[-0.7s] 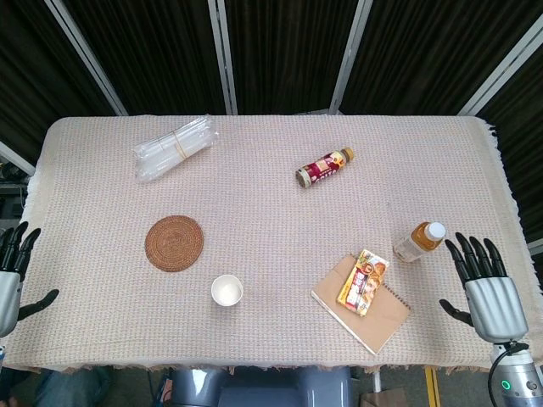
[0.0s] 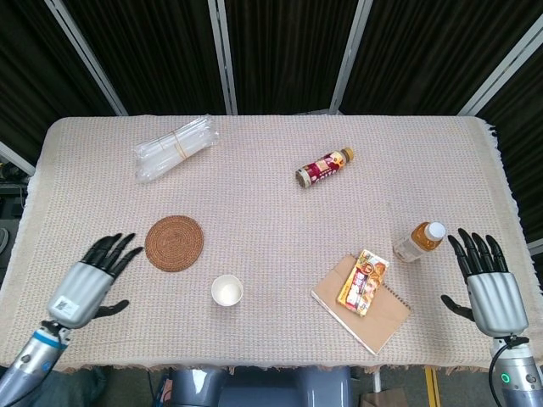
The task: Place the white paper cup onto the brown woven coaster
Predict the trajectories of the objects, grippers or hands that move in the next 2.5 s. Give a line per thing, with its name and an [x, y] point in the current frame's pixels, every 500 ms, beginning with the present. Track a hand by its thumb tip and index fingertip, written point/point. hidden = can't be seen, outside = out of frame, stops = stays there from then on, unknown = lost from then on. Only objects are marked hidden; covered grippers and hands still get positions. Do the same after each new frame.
white paper cup: [227, 290] [227, 290] [225, 289] [204, 270] [173, 240] [167, 238]
left robot hand: [128, 302]/[143, 248] [204, 302]/[227, 269] [215, 300]/[240, 272] [195, 282]/[217, 253] [163, 254]/[179, 222] [158, 252]/[174, 220]
right robot hand: [442, 296]/[449, 235] [453, 290]/[463, 229] [459, 287]/[472, 225] stops

